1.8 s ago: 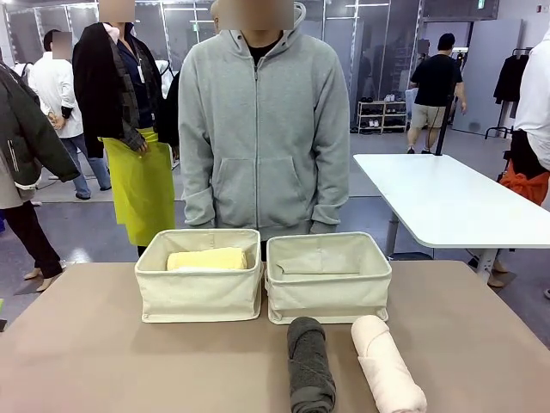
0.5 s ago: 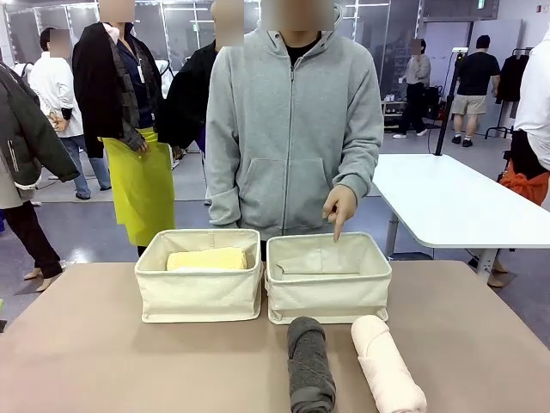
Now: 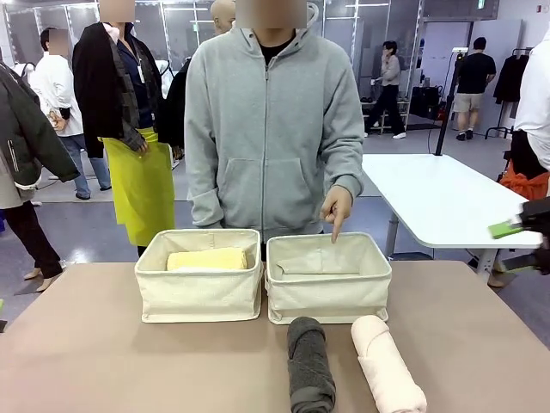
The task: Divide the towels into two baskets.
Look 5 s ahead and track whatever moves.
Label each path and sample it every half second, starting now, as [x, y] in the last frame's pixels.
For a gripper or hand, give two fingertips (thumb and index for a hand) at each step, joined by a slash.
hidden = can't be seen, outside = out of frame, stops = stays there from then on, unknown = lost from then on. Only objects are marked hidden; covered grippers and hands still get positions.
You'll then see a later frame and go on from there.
rolled pale pink towel: [388, 368] [388, 368] [388, 368] [388, 368] [388, 368] [387, 370] [391, 365] [397, 354] [401, 326] [401, 305] [396, 263]
robot's right gripper: [507, 264]/[496, 232] [441, 292]/[411, 270] [427, 326]/[387, 316] [419, 348]/[376, 343] [407, 362]/[365, 358] [400, 369]/[371, 368] [391, 368]/[377, 368] [401, 346]/[384, 348] [403, 306]/[385, 308] [405, 313]/[387, 315] [396, 258]/[385, 269]

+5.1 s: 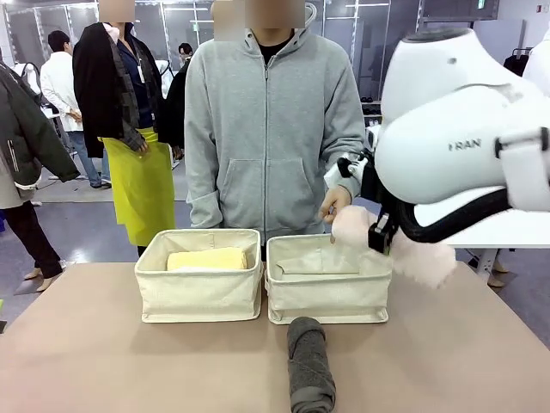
rolled pale pink towel: [394, 246] [355, 221] [340, 240] [326, 255] [326, 245] [322, 258] [319, 270] stops
robot's right gripper: [392, 242]/[383, 254] [352, 215]/[351, 227] [335, 234]/[338, 246] [321, 245]/[324, 255] [321, 235]/[325, 251] [320, 235]/[325, 255] [320, 232]/[326, 256] [320, 232]/[326, 256] [320, 232]/[327, 256] [339, 239]/[346, 262] [404, 265]/[405, 280]

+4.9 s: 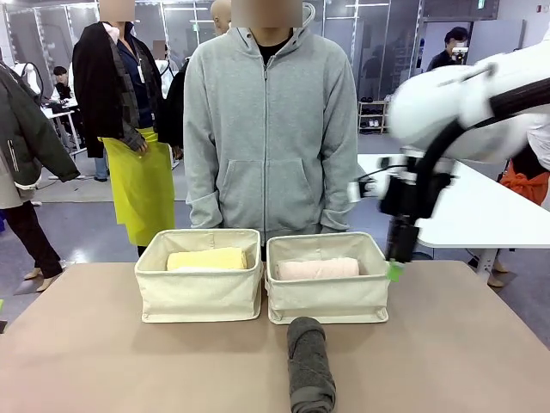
human hand on the left: outside outside outside [230, 208]/[231, 219] [213, 209]/[203, 224] [211, 217]/[203, 233] [205, 215]/[197, 232] [200, 216]/[192, 233] [196, 217]/[188, 235] stops
robot's right gripper: [387, 260]/[389, 277] [482, 277]/[489, 274] outside outside outside outside outside [452, 318]/[431, 289] [377, 329]/[346, 306] [341, 351]/[307, 335] [327, 357]/[291, 345]

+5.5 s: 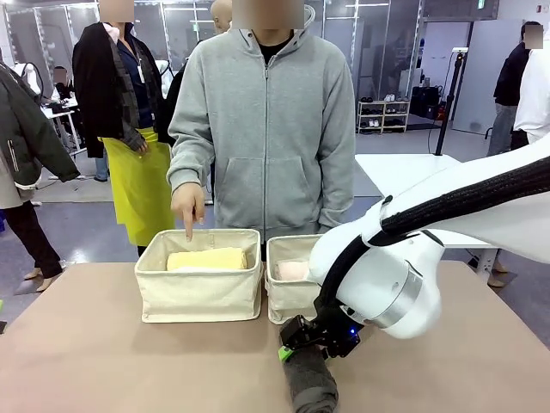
rolled dark gray towel: [308, 372] [307, 369] [311, 353] [313, 304] [312, 299] [292, 282] [217, 231] [196, 221] [194, 241] [192, 250] [188, 259]
robot's right gripper: [314, 365]/[285, 359] [305, 365]/[293, 363] [312, 345]/[295, 344] [311, 292]/[294, 292] [312, 294]/[295, 294] [290, 269]/[275, 277] [216, 230]/[211, 243] [193, 217]/[192, 230] [192, 234]/[190, 249] [190, 228]/[187, 251] [190, 223]/[187, 252]

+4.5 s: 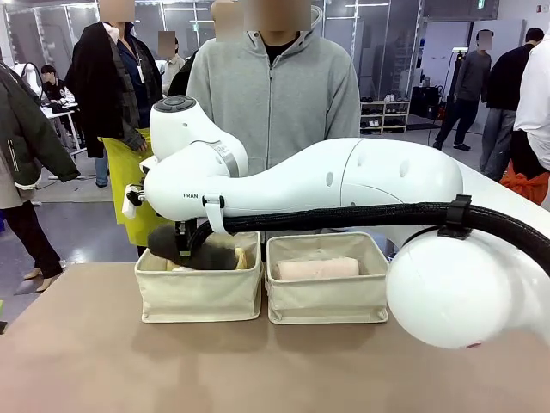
rolled dark gray towel: [192, 250] [188, 259] [184, 268] stops
robot's right gripper: [190, 228]/[187, 251] [190, 223]/[187, 252] [192, 223]/[188, 252] [192, 223]/[188, 252] [190, 219]/[183, 247] [208, 213]/[186, 230] [256, 230]/[230, 235] [256, 230]/[230, 235] [259, 231]/[232, 233] [285, 238]/[259, 232] [382, 267]/[368, 241]

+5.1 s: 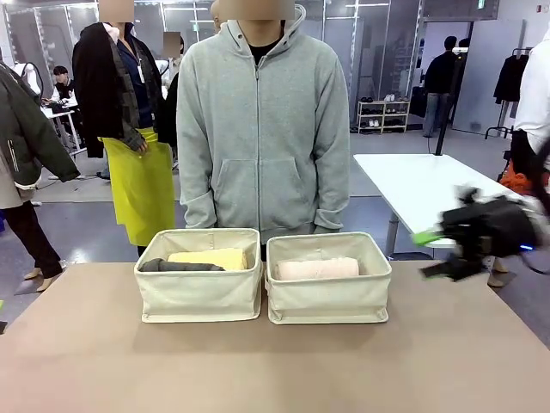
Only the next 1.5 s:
robot's right gripper: [410, 272]/[401, 242] [543, 282]/outside outside outside

